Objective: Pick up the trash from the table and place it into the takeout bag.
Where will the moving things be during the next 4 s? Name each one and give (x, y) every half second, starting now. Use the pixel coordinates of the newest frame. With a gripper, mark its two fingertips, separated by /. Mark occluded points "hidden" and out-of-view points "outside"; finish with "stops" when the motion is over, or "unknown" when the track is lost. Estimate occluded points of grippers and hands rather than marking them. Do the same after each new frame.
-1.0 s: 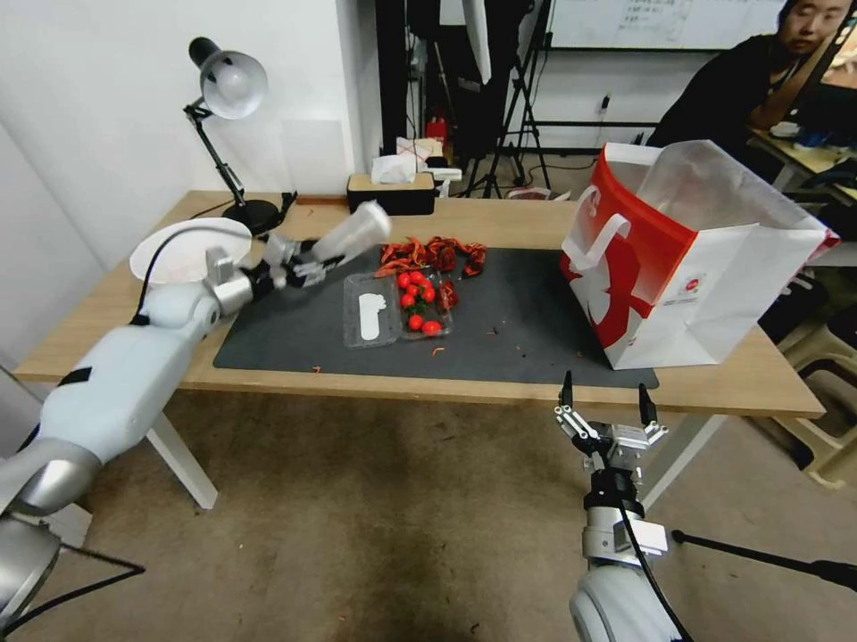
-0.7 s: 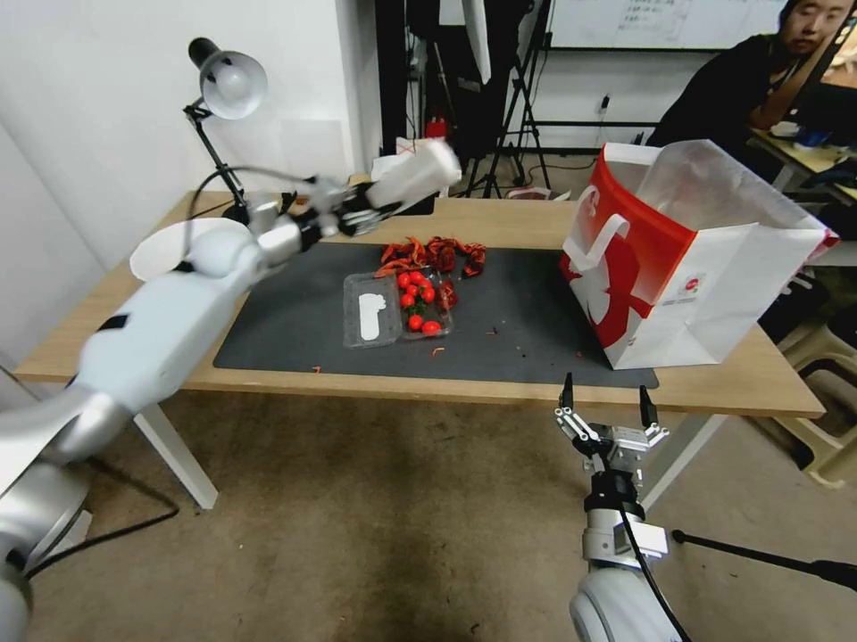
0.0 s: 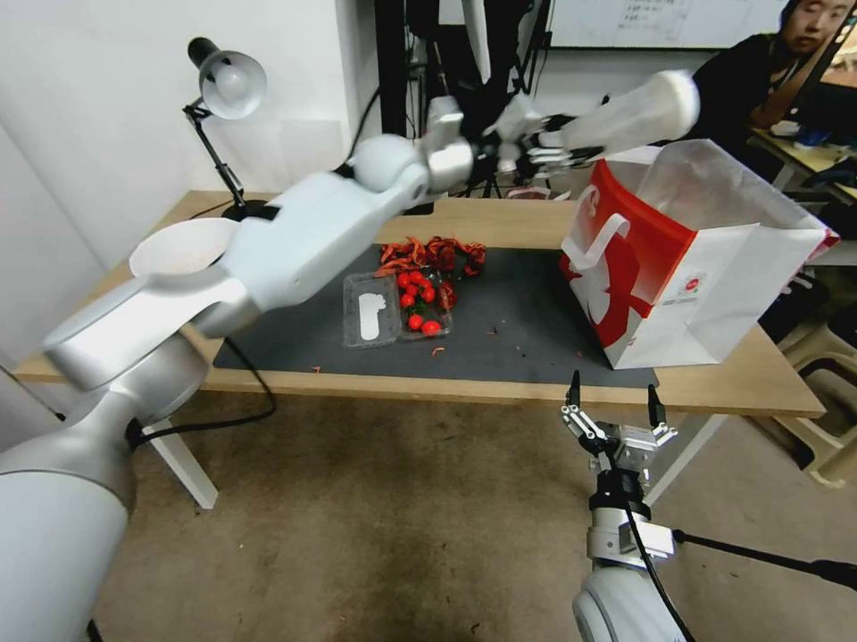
translucent plastic cup: (632, 115) (649, 156) (665, 197) (675, 222) stops
robot's left gripper: (539, 138)/(556, 163) (688, 146)/(705, 176) (671, 145)/(701, 193) (551, 106)/(593, 145) (419, 138)/(467, 157) (351, 186)/(401, 196) (272, 259)/(330, 263) (266, 302)/(325, 304) (245, 344)/(305, 345)
robot's right gripper: (647, 387)/(575, 374) (653, 388)/(580, 374) (653, 391)/(580, 377) (655, 389)/(582, 375) (648, 386)/(575, 373) (642, 386)/(570, 373) (634, 386)/(562, 375) (630, 389)/(558, 379) (620, 390)/(550, 380)

